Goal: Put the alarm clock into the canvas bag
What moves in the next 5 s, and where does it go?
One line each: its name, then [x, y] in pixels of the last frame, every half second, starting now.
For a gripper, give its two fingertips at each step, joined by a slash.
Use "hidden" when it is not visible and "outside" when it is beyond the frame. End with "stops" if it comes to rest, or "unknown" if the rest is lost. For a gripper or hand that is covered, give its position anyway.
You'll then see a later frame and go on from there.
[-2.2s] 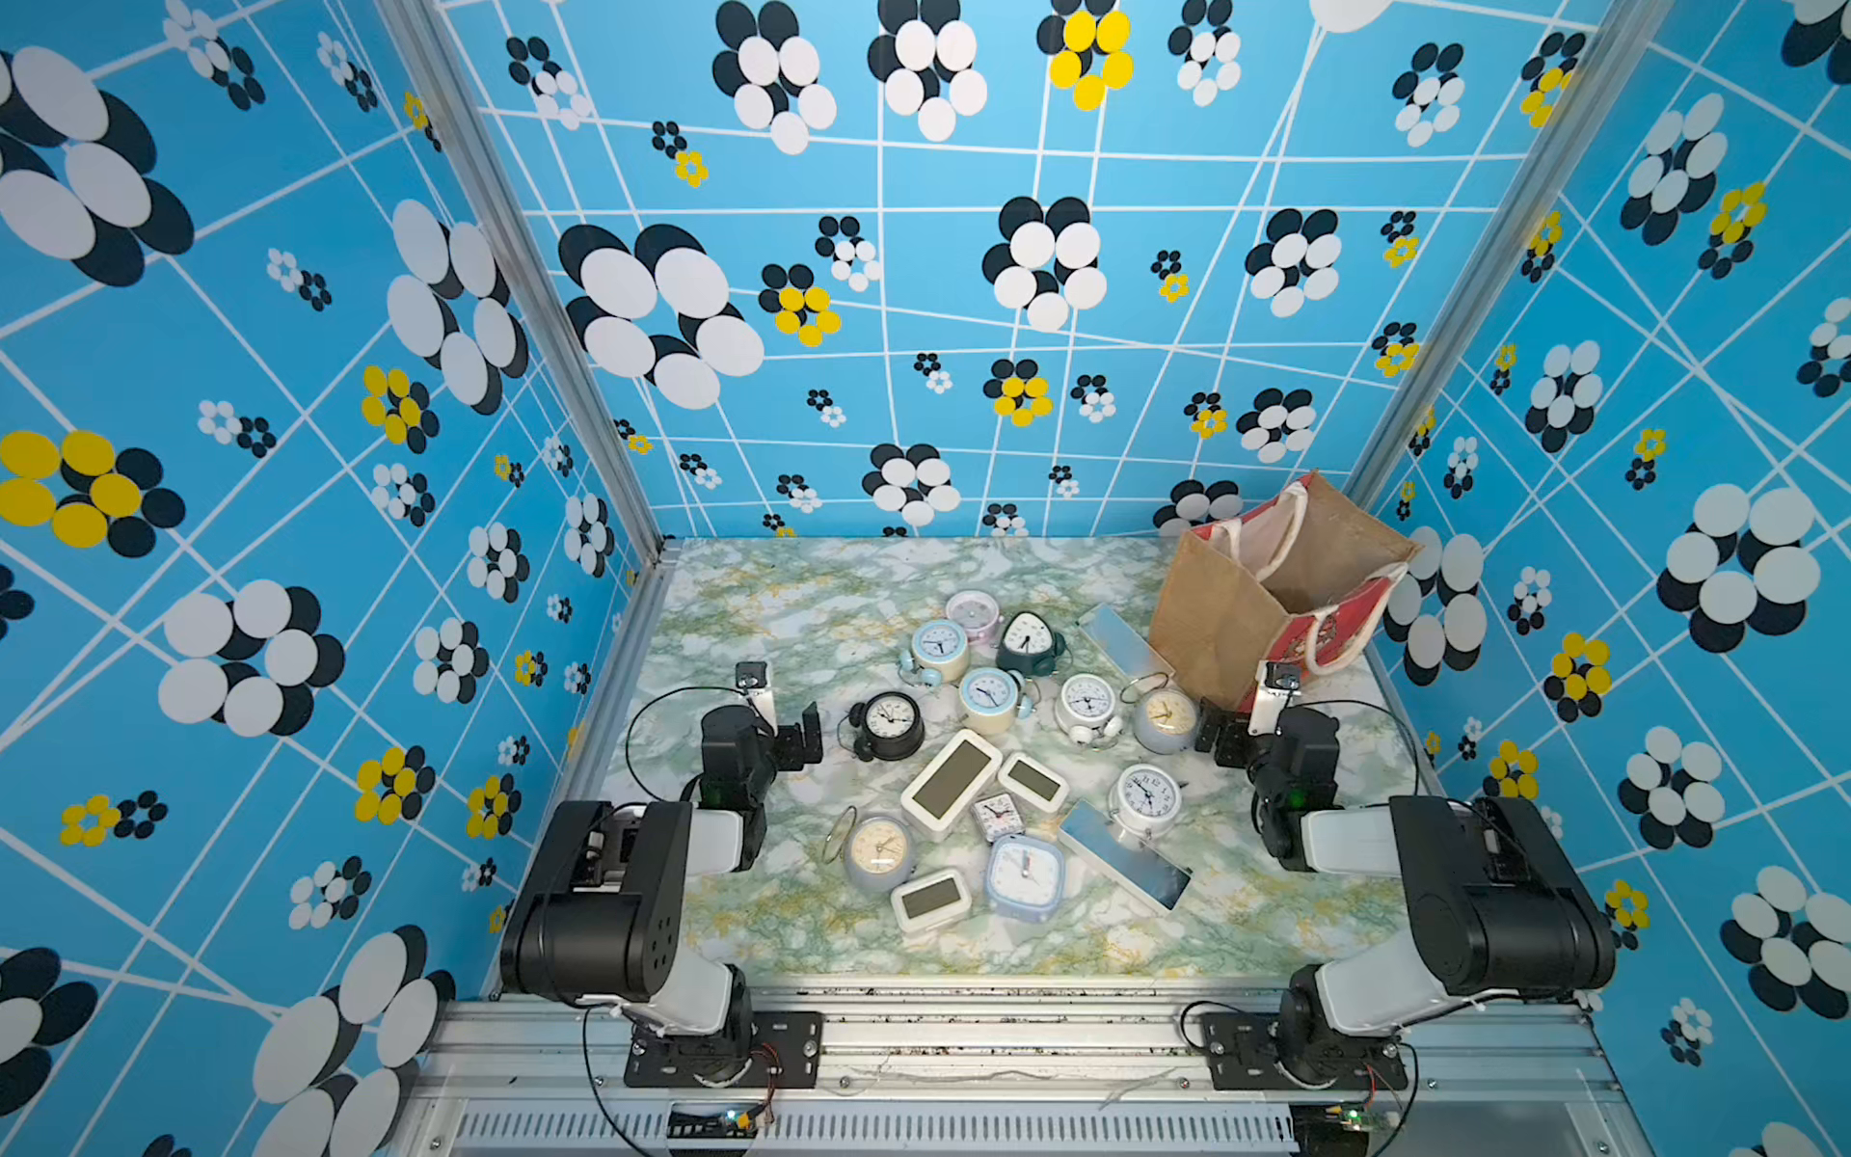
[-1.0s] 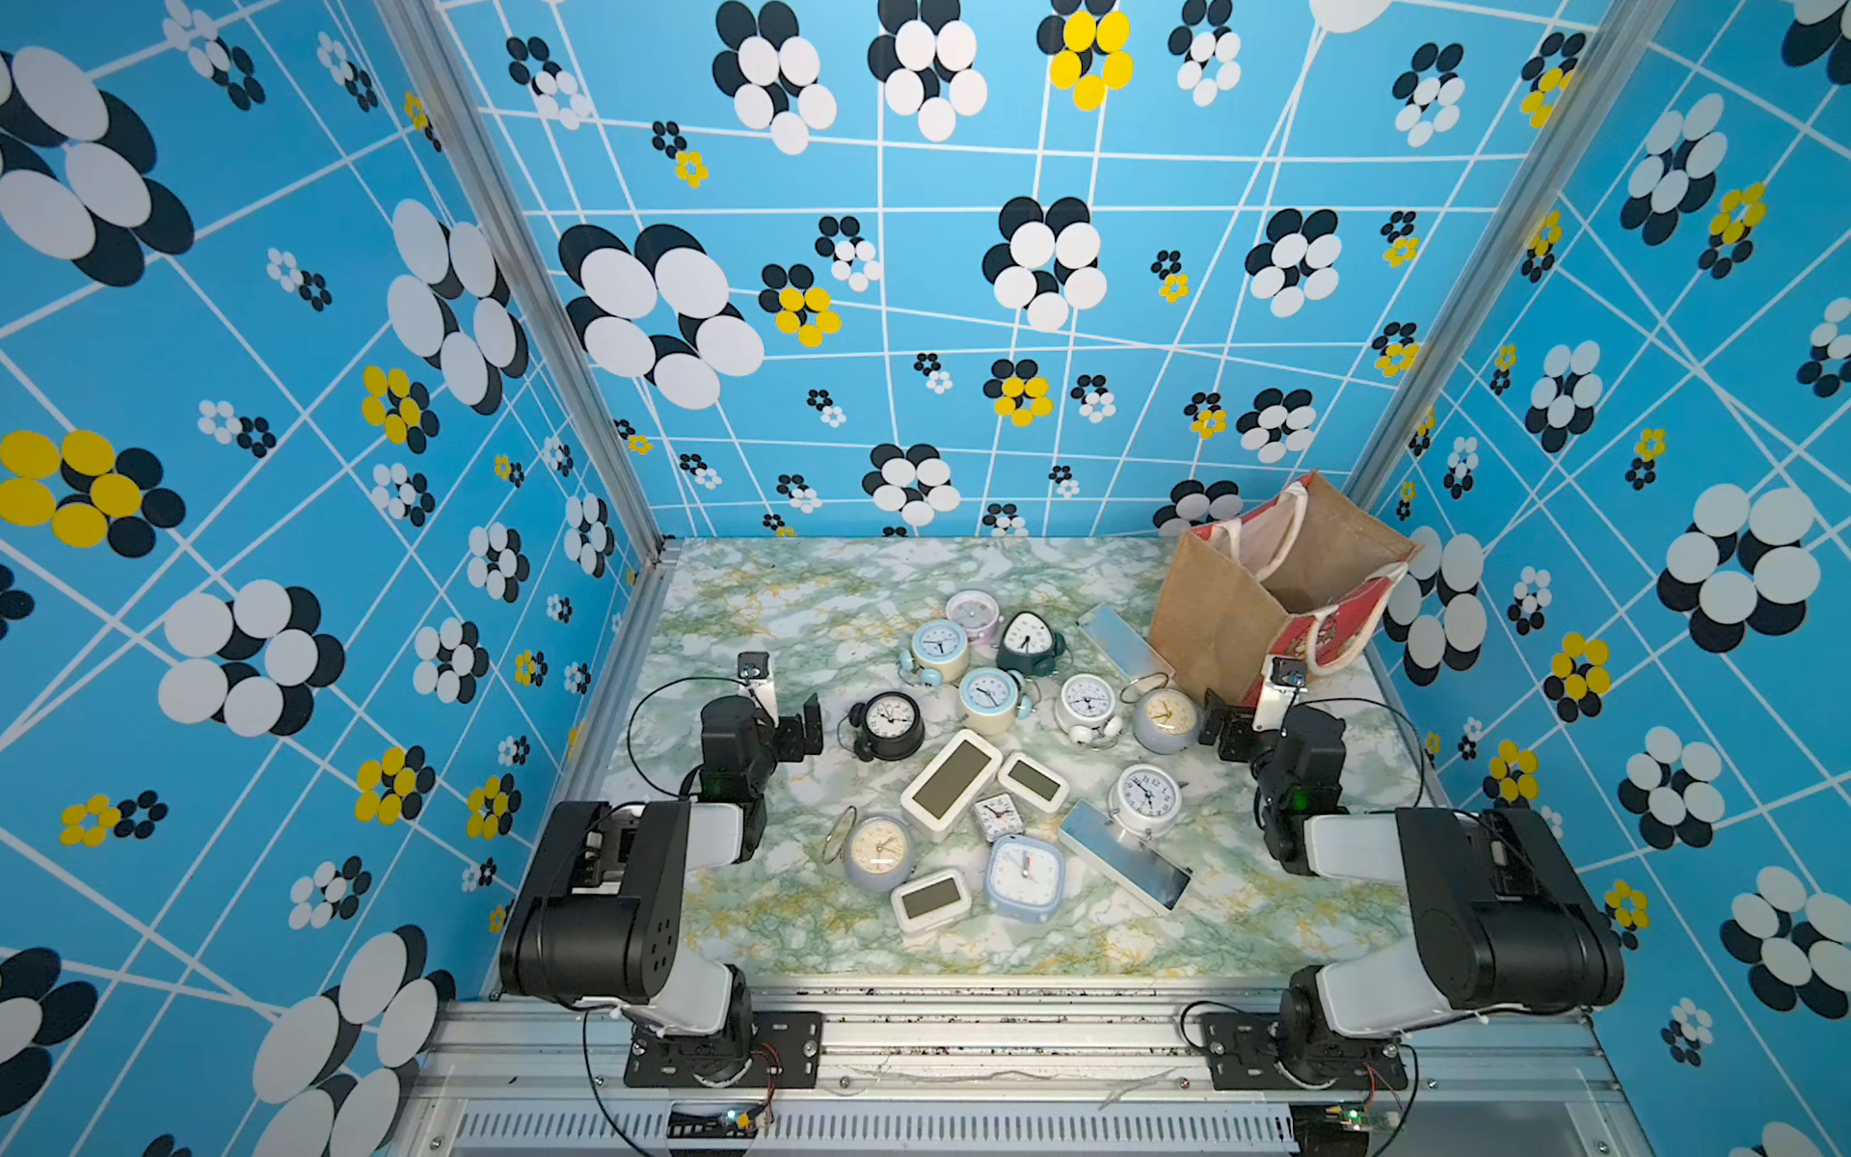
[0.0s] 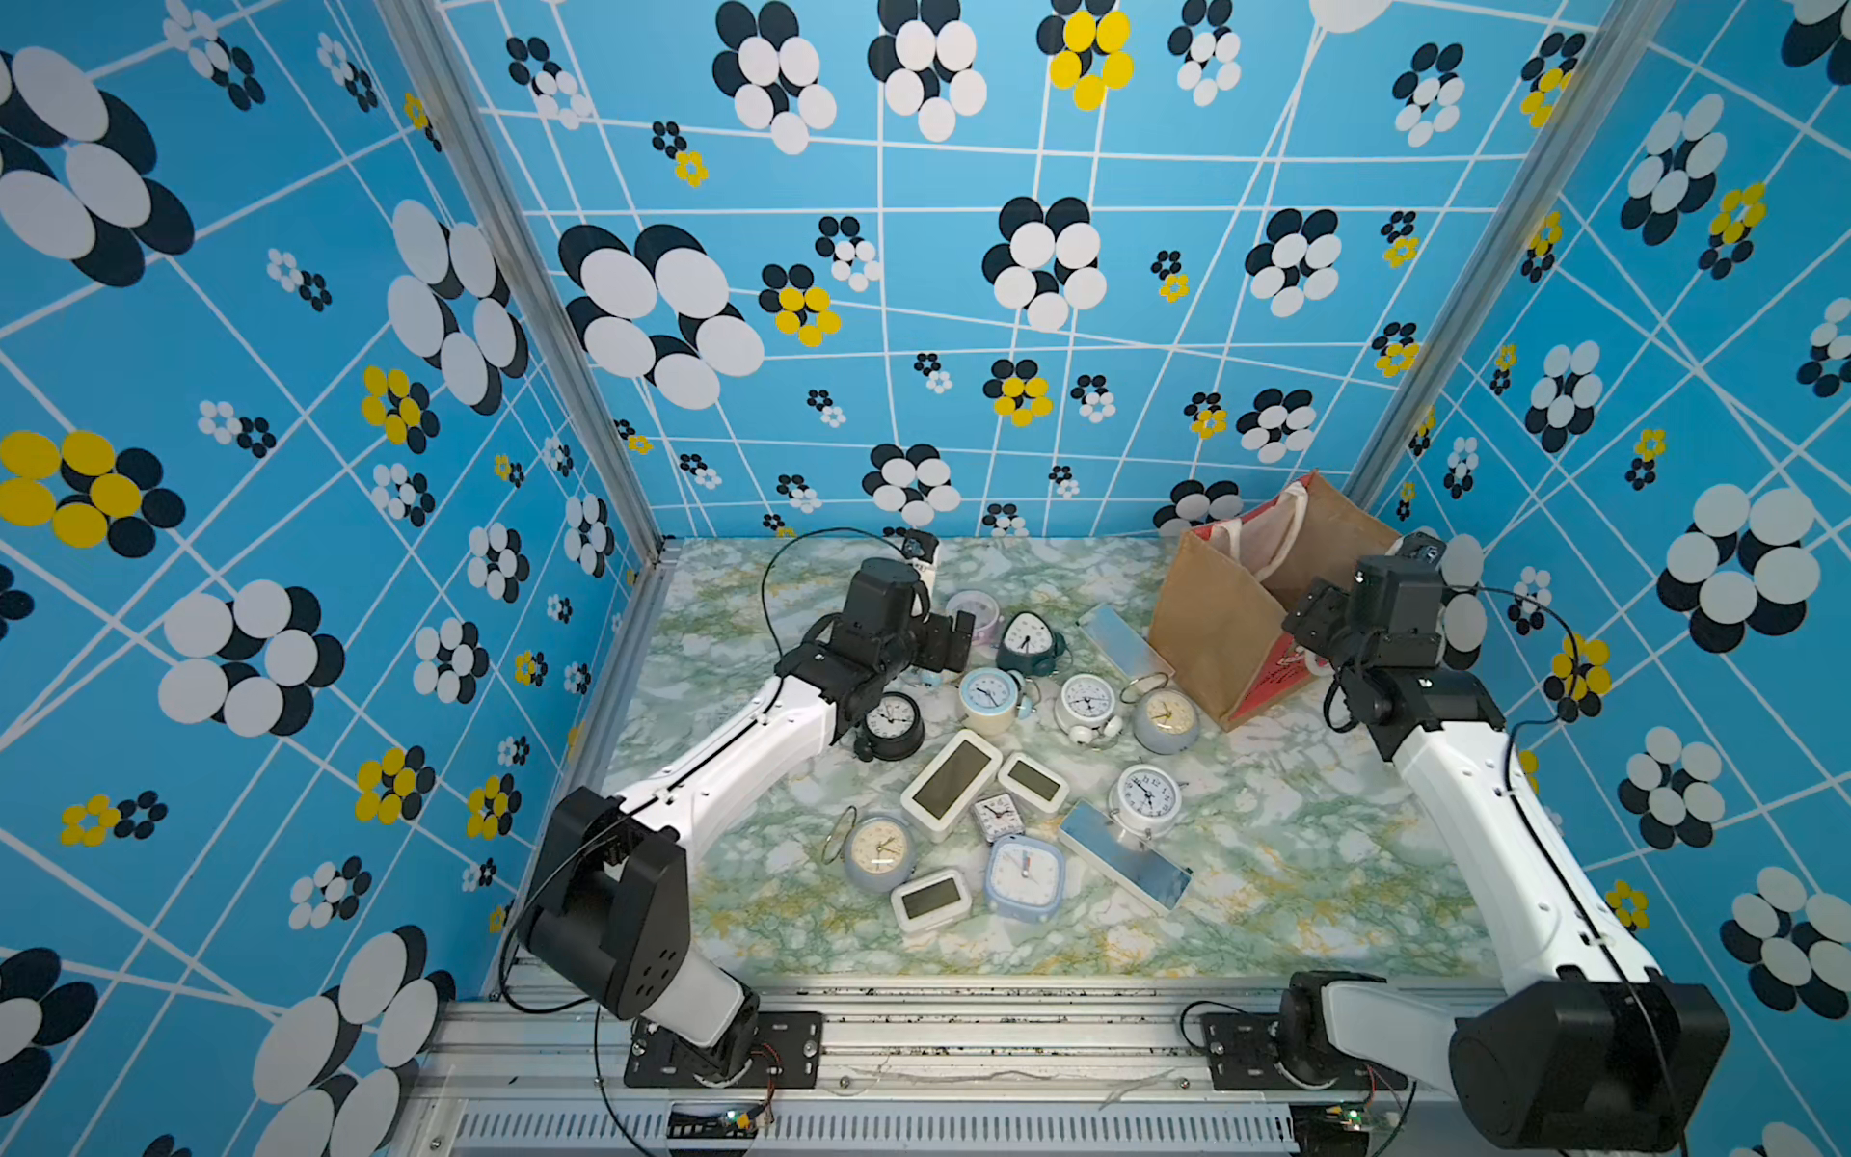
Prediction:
canvas bag with red sides: [1270, 599] [1270, 599] [1322, 654] [1311, 708] [1288, 747] [1292, 754] [1294, 748] [1290, 746] [1285, 737] [1274, 719] [1236, 706]
white round alarm clock: [1145, 798] [1145, 798] [1145, 798] [1145, 798] [1145, 798] [1145, 798] [1145, 798] [1145, 798] [1145, 798] [1135, 793] [1105, 793]
grey clock with cream face: [1163, 717] [1163, 717] [1163, 717] [1163, 717] [1163, 717] [1163, 717] [1163, 717] [1163, 717] [1161, 717] [1148, 714] [1108, 715]
robot's left gripper: [903, 601]/[970, 620] [1013, 581]/[1070, 603] [1107, 580]/[1156, 598] [1171, 607]/[1221, 627] [1197, 664]/[1249, 680] [1231, 714]/[1234, 714] [1229, 727]/[1233, 727] [1218, 714]/[1221, 714] [1211, 704]/[1215, 704] [1216, 697]/[1219, 697] [1173, 695]/[1176, 695]
robot's right gripper: [1313, 595]/[1378, 628] [1330, 618]/[1341, 624] [1394, 644]/[1395, 645] [1370, 713]/[1371, 713] [1367, 771]/[1368, 771] [1377, 760]/[1378, 760] [1374, 703]/[1474, 724] [1404, 670]/[1493, 710] [1440, 698]/[1482, 749] [1324, 746]/[1331, 764] [1240, 681]/[1248, 694]

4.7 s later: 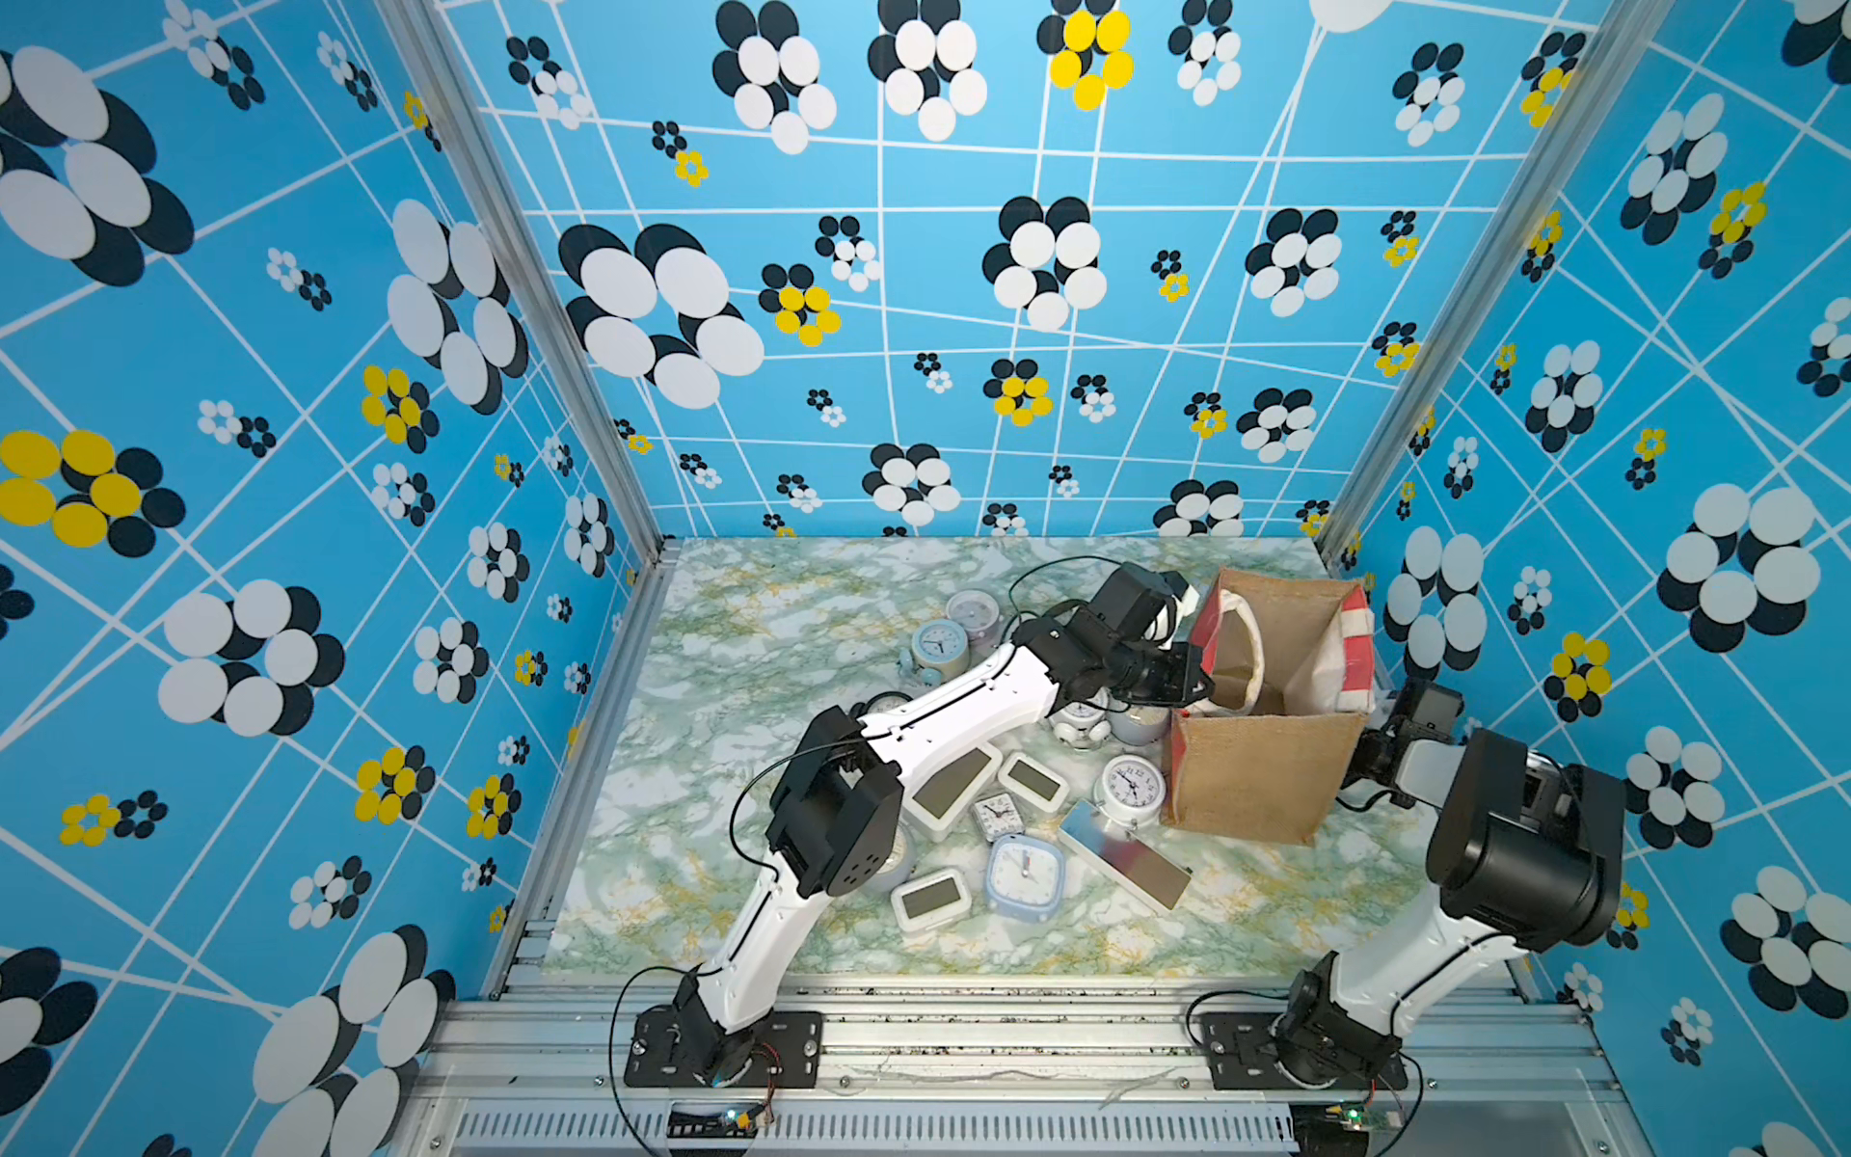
canvas bag with red sides: [1267, 709] [1216, 705] [1209, 701] [1232, 697] [1211, 695] [1200, 691] [1201, 684] [1195, 673] [1203, 678] [1219, 690] [1216, 689]
white round alarm clock: [1128, 790] [1090, 795] [1067, 798] stops
grey clock with cream face: [1139, 712] [1087, 717] [1056, 720] stops
white twin-bell clock: [1082, 706] hidden hidden [1001, 697] stops
robot's left gripper: [1209, 689]/[1213, 689] [1141, 694]/[1145, 694] [1140, 695]/[1143, 695] [1165, 702]/[1168, 703] [1142, 666]/[1146, 666] [1144, 667]/[1147, 667] [1135, 653]/[1139, 653] [1120, 659]/[1124, 659] [1147, 666]/[1167, 665] [1156, 676]/[1196, 674] [1137, 665]/[1160, 663]
robot's right gripper: [1290, 717]/[1296, 733] [1206, 674]/[1214, 687] [1237, 691]/[1260, 714] [1310, 651]/[1351, 676] [1313, 693]/[1367, 726] [1365, 664]/[1423, 700] [1393, 725]/[1453, 762] [1432, 735]/[1485, 774] [1365, 638]/[1403, 673] [1241, 607]/[1275, 631] [1161, 642]/[1196, 658]

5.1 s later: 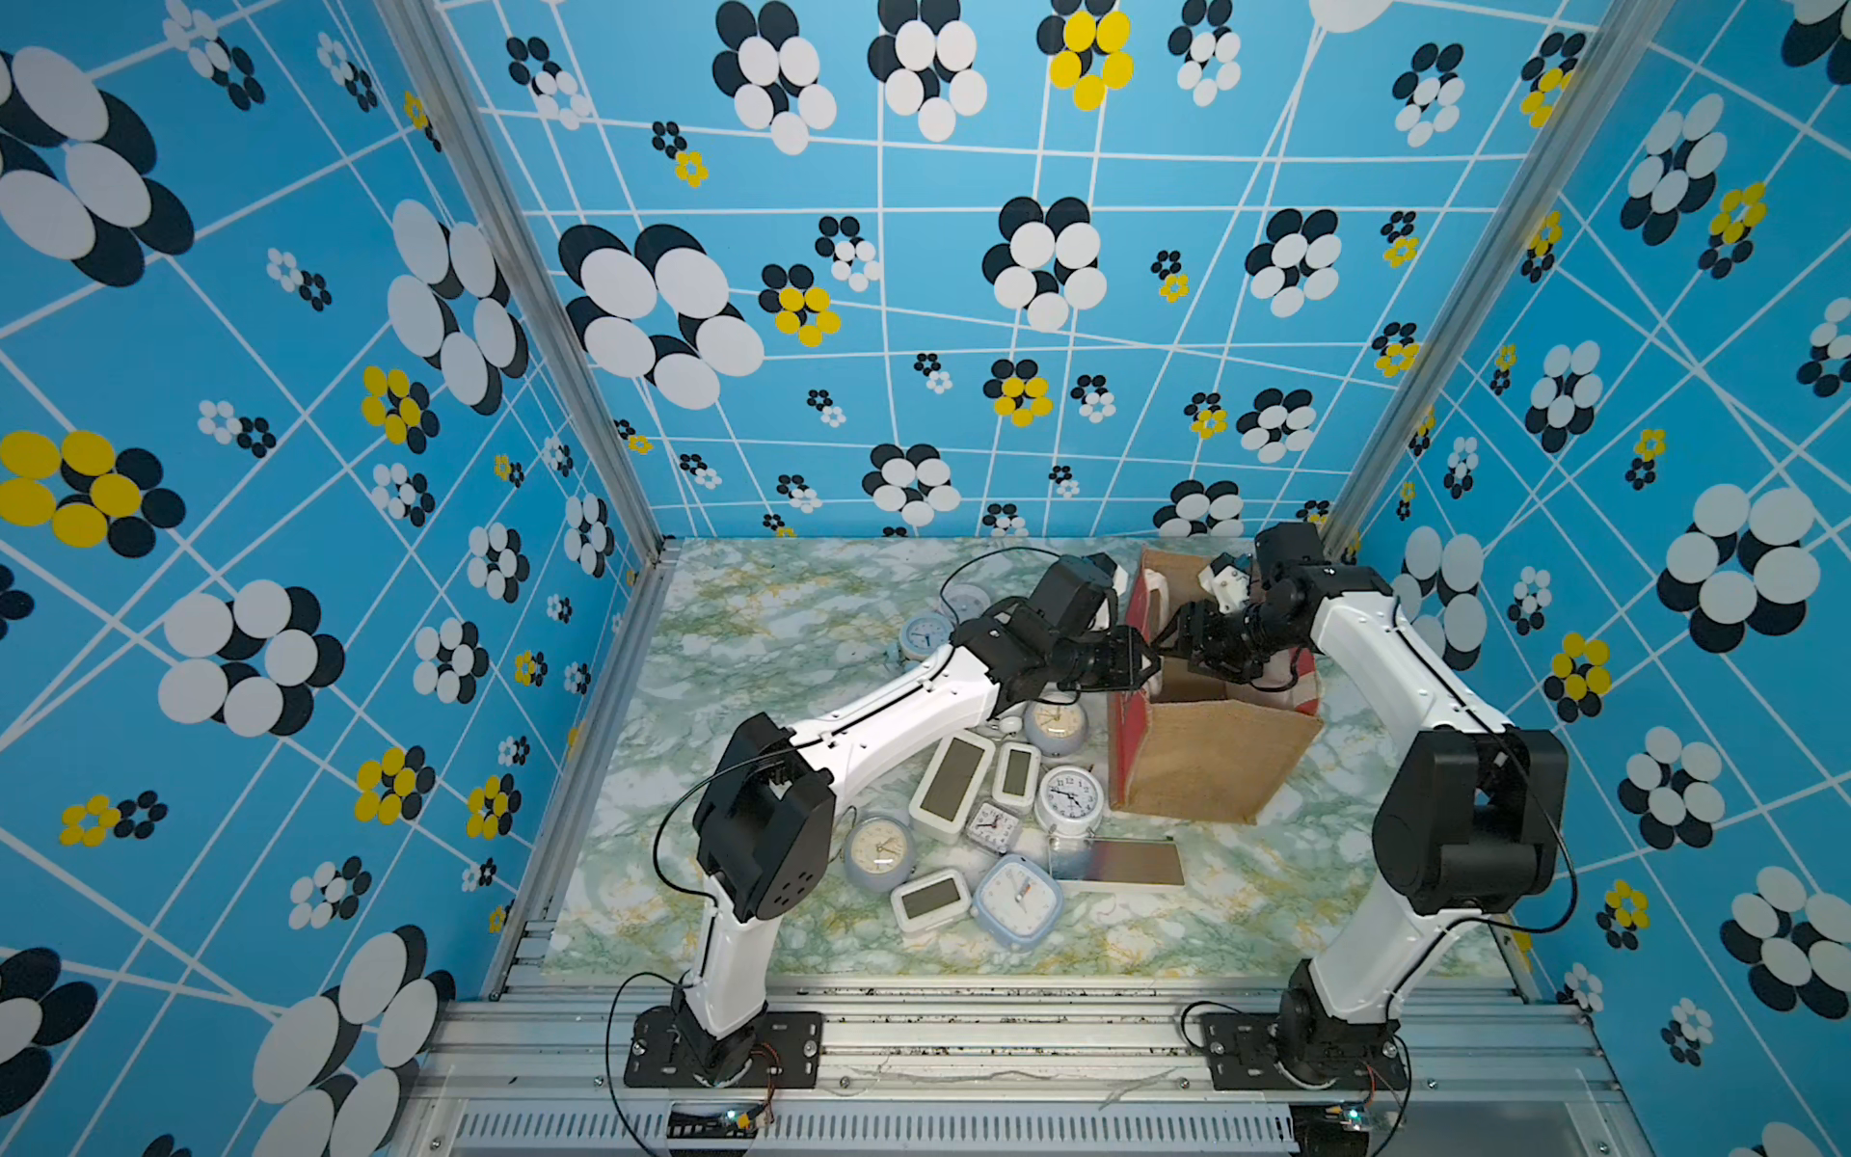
robot's left gripper: [1139, 666]/[1159, 664] [1137, 663]/[1162, 662] [1062, 612]/[1094, 607] [1009, 623]/[1041, 617] [981, 604]/[1013, 597] [1018, 612]/[1049, 607] [1043, 629]/[1074, 626] [992, 639]/[1021, 633] stops
robot's right gripper: [1152, 649]/[1187, 665] [1155, 677]/[1162, 680] [1224, 628]/[1230, 630] [1163, 571]/[1189, 583] [1109, 562]/[1156, 576] [1146, 609]/[1195, 616] [1156, 690]/[1195, 675] [1126, 834]/[1137, 792] [1121, 888]/[1124, 837] [1110, 892]/[1111, 842] [1109, 891]/[1108, 846]

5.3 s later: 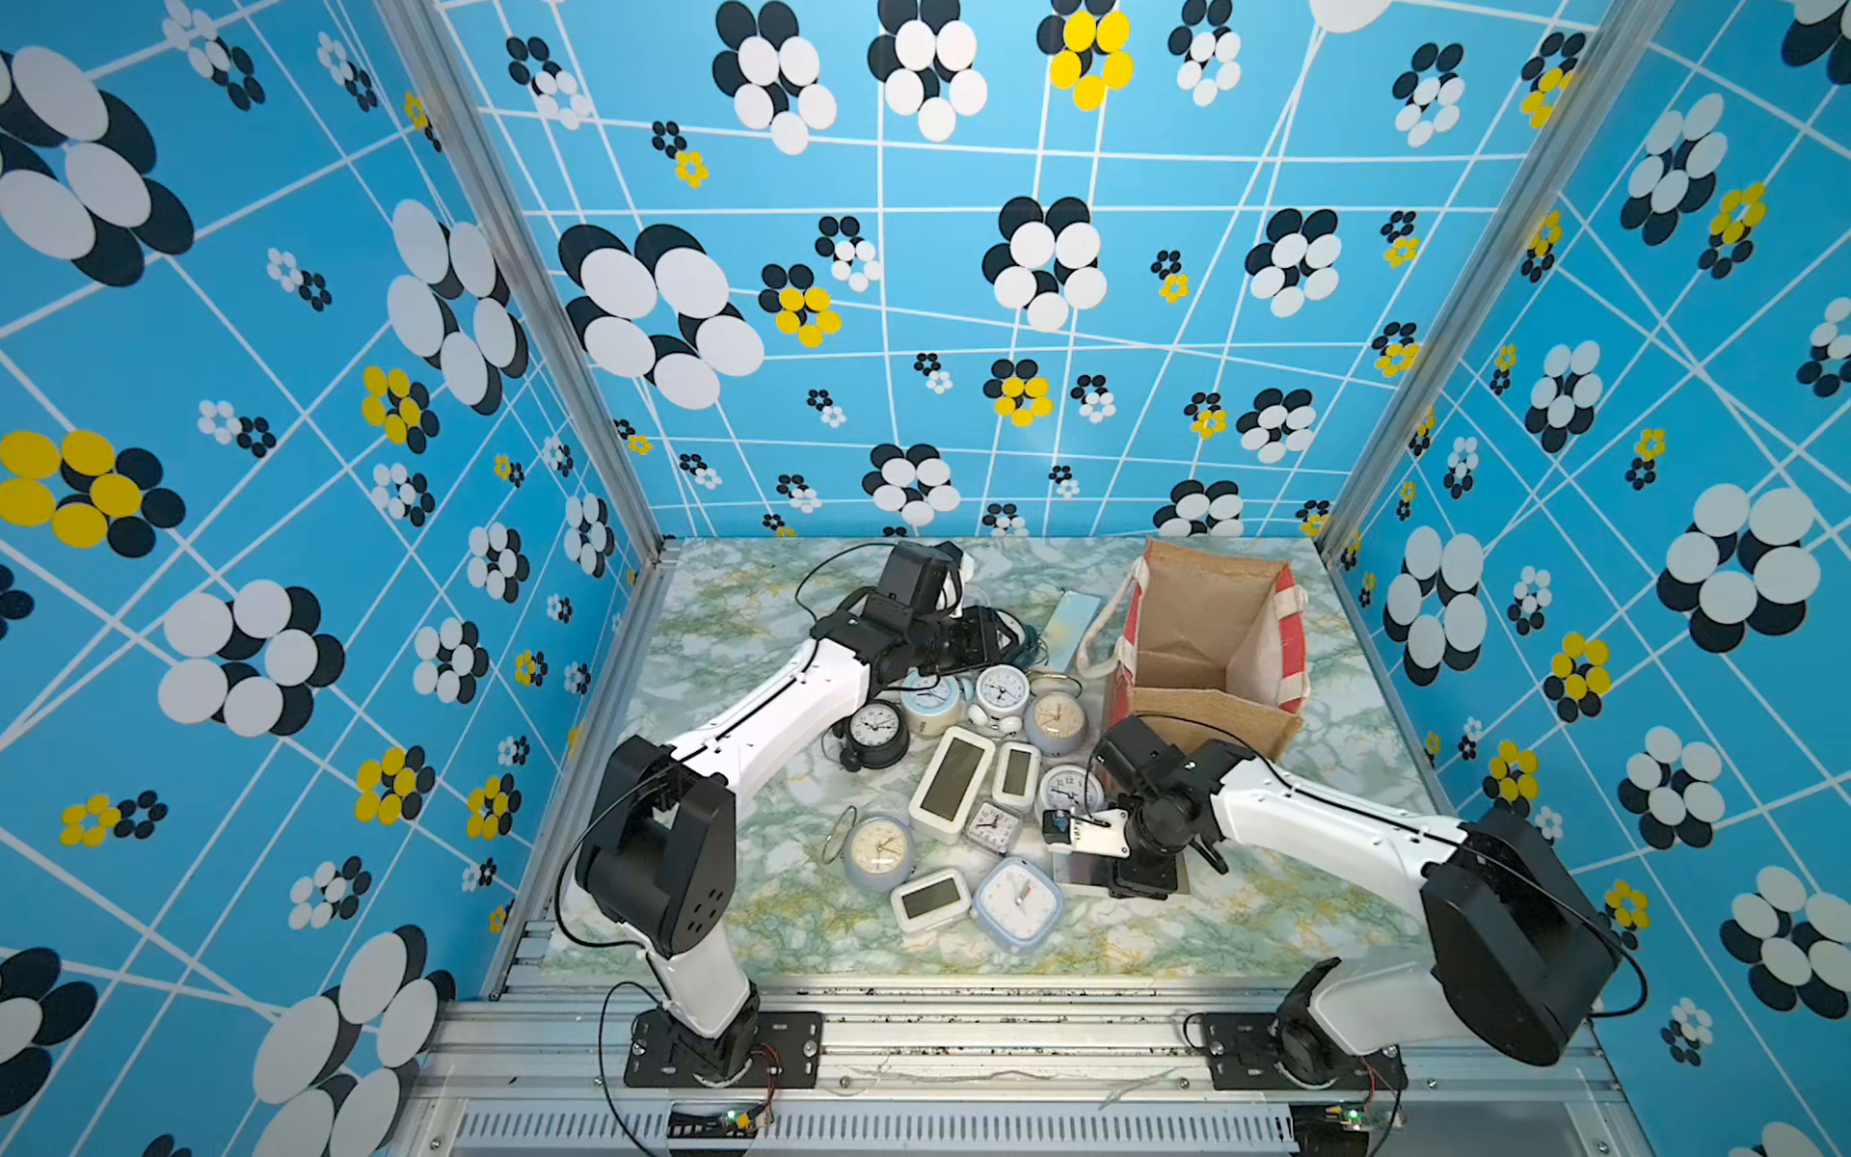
long blue mirror clock: [1116, 865] [1119, 801] [1174, 660] [1205, 637] [1219, 673] [1208, 698] [1195, 701] stops
robot's left gripper: [989, 648]/[1017, 641] [1043, 614]/[1071, 610] [1093, 642]/[1124, 641] [1130, 656]/[1136, 656] [1145, 677]/[1148, 677] [1150, 680]/[1154, 680] [1150, 680]/[1153, 680] [1147, 680]/[1152, 679] [1142, 675]/[1154, 674] [1132, 671]/[1151, 671] [1109, 651]/[1133, 651]
robot's right gripper: [1114, 894]/[1113, 848] [1108, 828]/[1113, 778] [1144, 688]/[1180, 652] [1185, 602]/[1236, 602] [1190, 658]/[1237, 663] [1194, 688]/[1238, 690] [1182, 720]/[1227, 722] [1193, 676]/[1249, 684] [1279, 624]/[1326, 636] [1293, 670]/[1318, 677] [1292, 668]/[1325, 676]

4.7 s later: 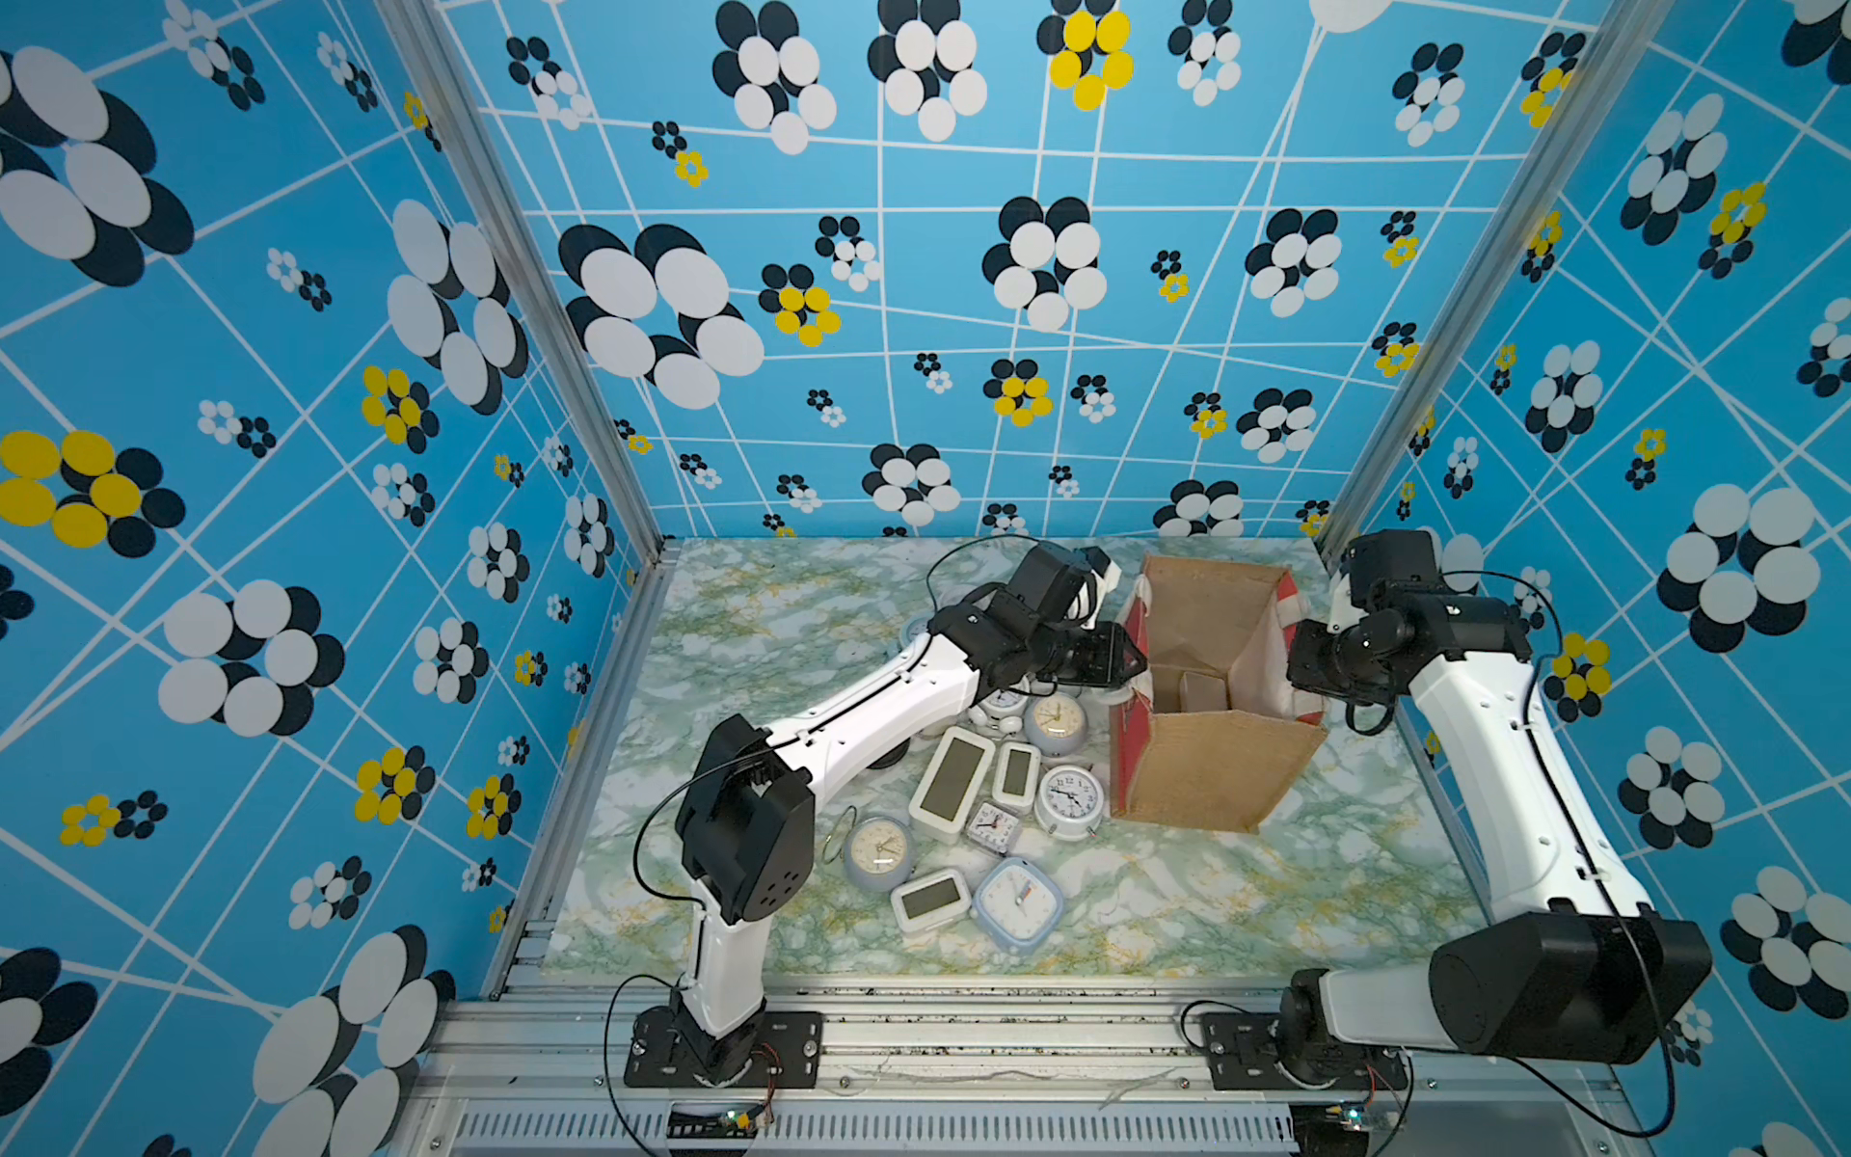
light blue rectangular clock: hidden hidden [1064, 633] [1064, 633] [1064, 633] [1064, 634] [1064, 636] [1064, 642] [1061, 641] [1057, 625] [1092, 560]
robot's left gripper: [1124, 664]/[1145, 664] [1093, 643]/[1118, 644] [1057, 606]/[1086, 609] [1043, 624]/[1085, 633] [1050, 616]/[1093, 627] [1048, 623]/[1092, 633] [1047, 635]/[1089, 643] [1038, 646]/[1083, 656] [1039, 652]/[1075, 661] [1033, 637]/[1070, 644] [1042, 576]/[1083, 584]

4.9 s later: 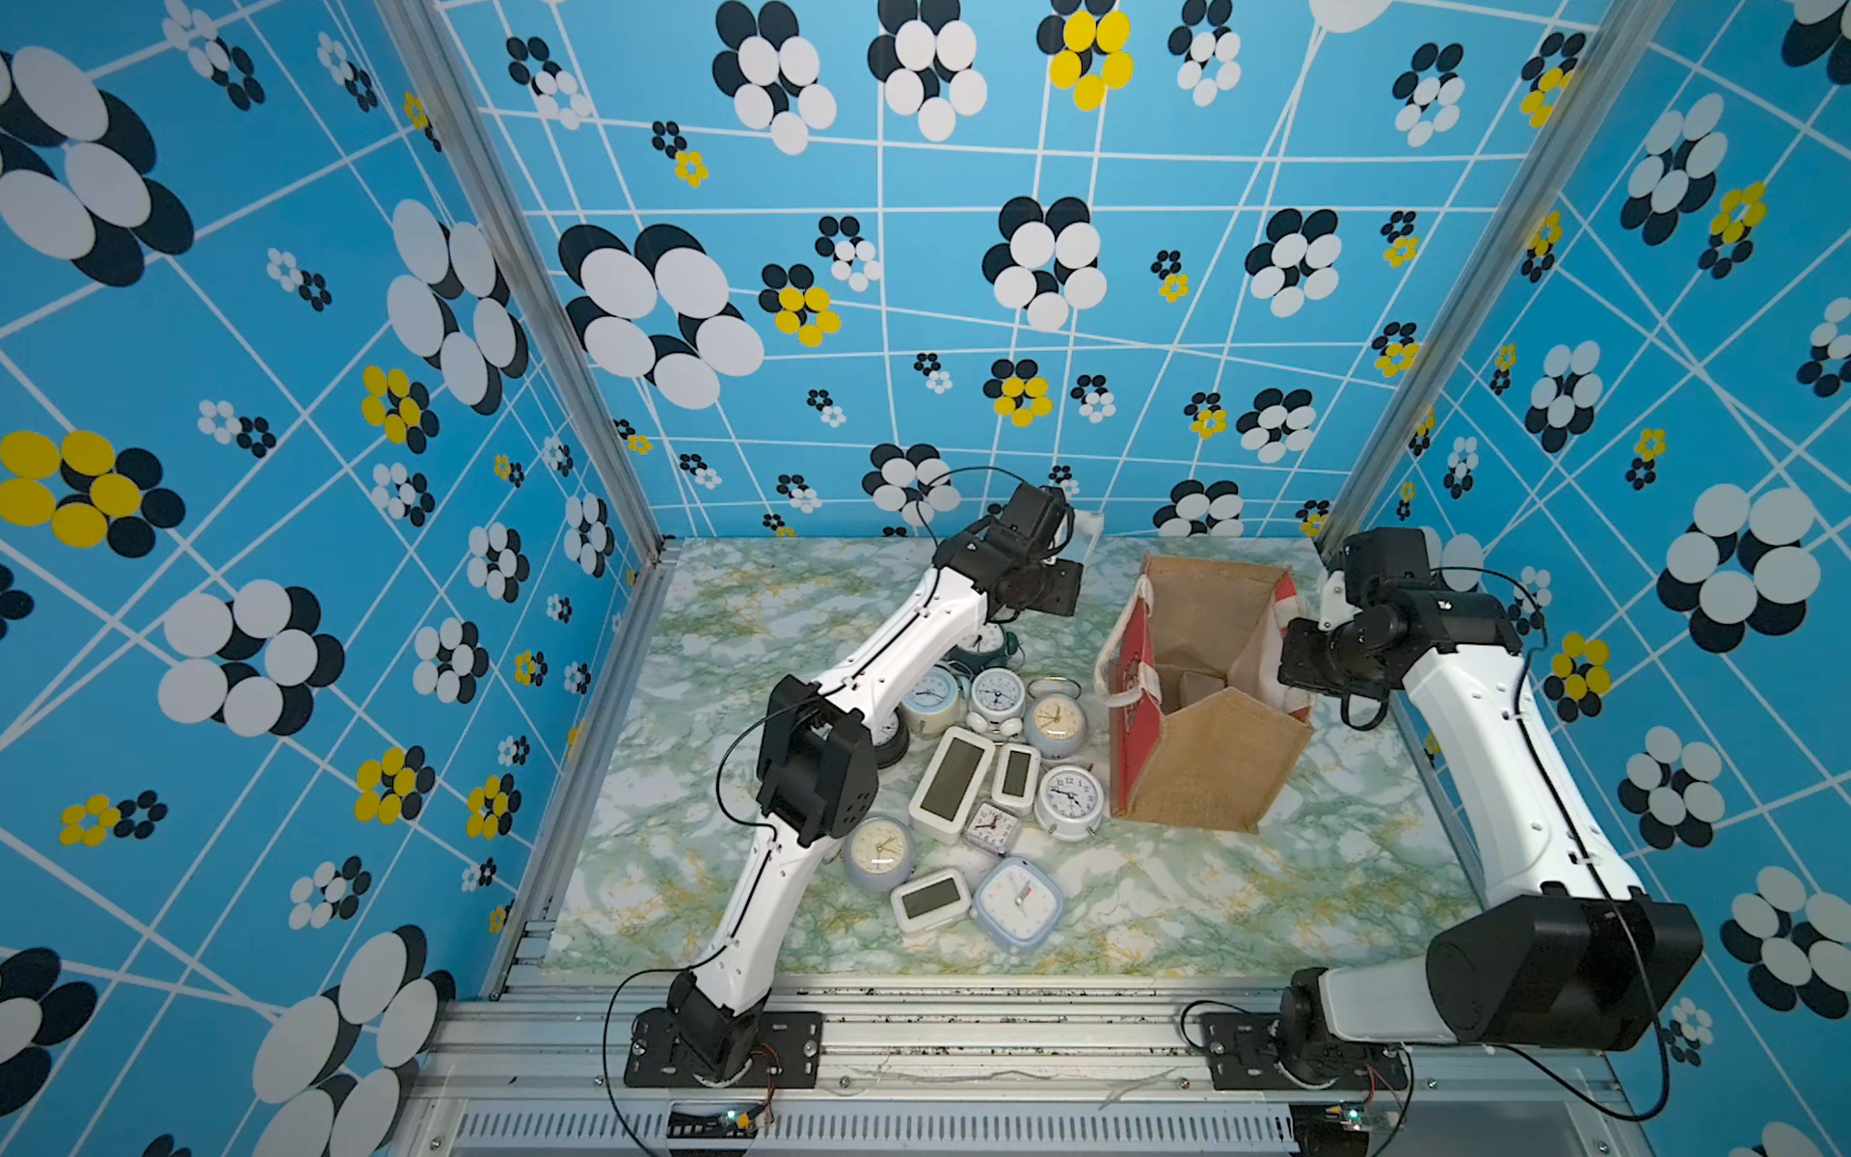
light blue rectangular clock: [1073, 555] [1170, 578] hidden hidden hidden hidden hidden hidden hidden hidden hidden
robot's left gripper: [1037, 583]/[1078, 590] [1103, 590]/[1146, 603] [1183, 634]/[1232, 643] [1171, 677]/[1220, 681] [1146, 721]/[1190, 724] [1142, 723]/[1205, 728] [1164, 669]/[1232, 677] [1122, 618]/[1186, 629] [1063, 647]/[1114, 655] [1137, 660]/[1146, 661] [1150, 661]/[1152, 661]

